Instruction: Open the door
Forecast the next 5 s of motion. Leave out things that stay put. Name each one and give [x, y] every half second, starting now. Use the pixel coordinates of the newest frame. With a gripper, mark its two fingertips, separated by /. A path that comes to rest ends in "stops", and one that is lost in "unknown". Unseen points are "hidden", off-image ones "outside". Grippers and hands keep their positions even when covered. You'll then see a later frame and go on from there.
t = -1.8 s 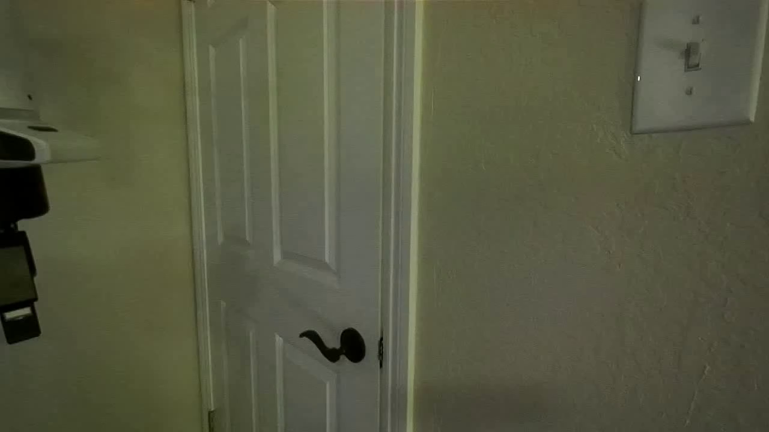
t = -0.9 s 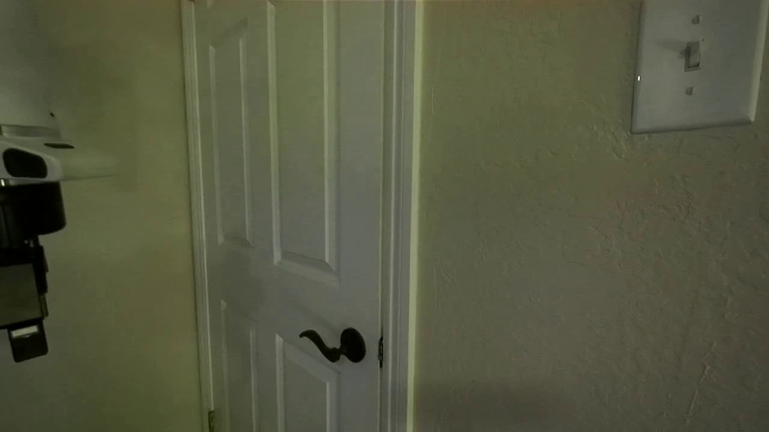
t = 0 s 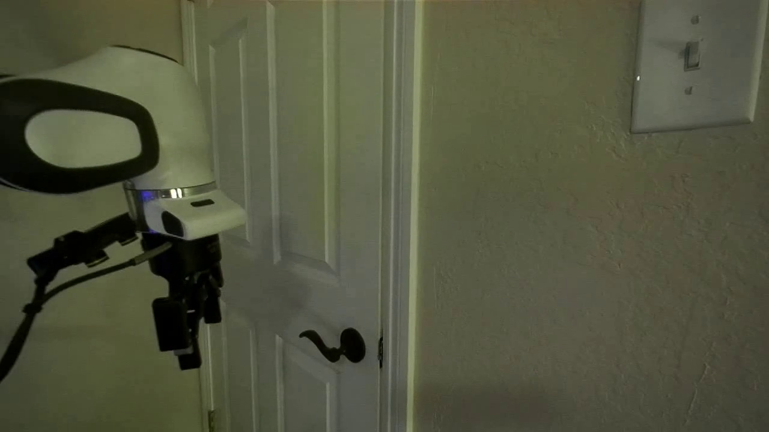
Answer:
gripper: [191, 365]/[212, 324] [246, 360]/[258, 321] [247, 360]/[259, 321] [262, 357]/[275, 321] [271, 349]/[285, 316] [297, 350]/[312, 317] [313, 345]/[323, 320] [317, 340]/[325, 322] [302, 347]/[315, 315] [309, 346]/[321, 318] [315, 358]/[323, 339]

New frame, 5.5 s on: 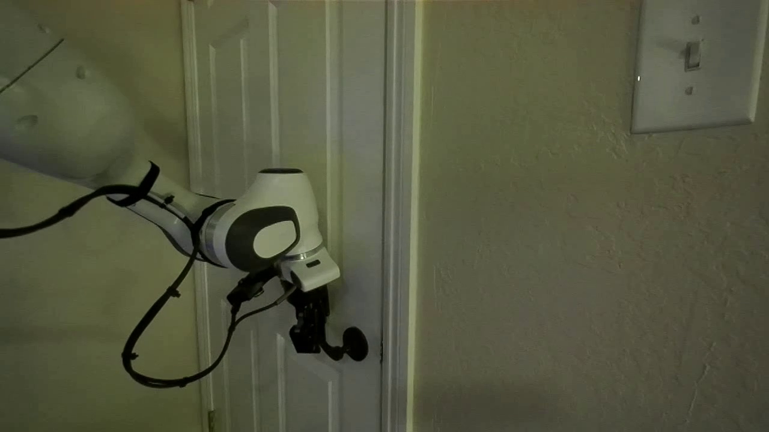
white panel door with dark lever handle: [294, 216] [294, 216] [294, 216] [293, 216] [289, 216] [276, 216] [251, 216] [205, 216] [161, 214] [159, 214] [179, 215]
gripper: [317, 355]/[321, 344] [318, 357]/[322, 348] [321, 361]/[322, 358] [323, 382]/[324, 379] [313, 388]/[315, 384] [287, 398]/[288, 394] [236, 401]/[238, 397] [172, 416]/[181, 405] [91, 431]/[132, 389] [75, 403]/[121, 345] [110, 321]/[119, 279]

